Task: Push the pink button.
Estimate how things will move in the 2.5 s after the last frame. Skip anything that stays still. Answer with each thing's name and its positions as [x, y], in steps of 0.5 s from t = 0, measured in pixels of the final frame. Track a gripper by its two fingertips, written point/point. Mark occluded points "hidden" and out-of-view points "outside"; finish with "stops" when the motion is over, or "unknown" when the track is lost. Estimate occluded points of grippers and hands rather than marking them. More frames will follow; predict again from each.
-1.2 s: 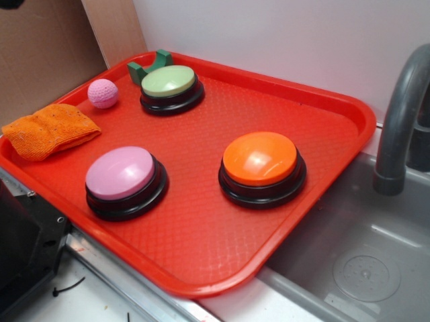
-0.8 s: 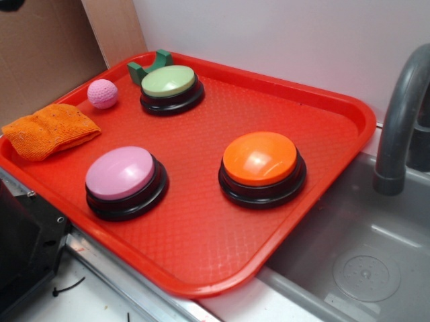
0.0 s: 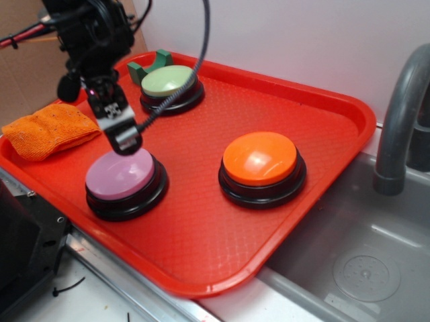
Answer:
robot's right gripper: [115, 108]/[134, 138] [145, 145]/[161, 178] [138, 154]/[152, 187] [116, 141]/[131, 177] [104, 125]/[120, 161] [90, 103]/[109, 136]

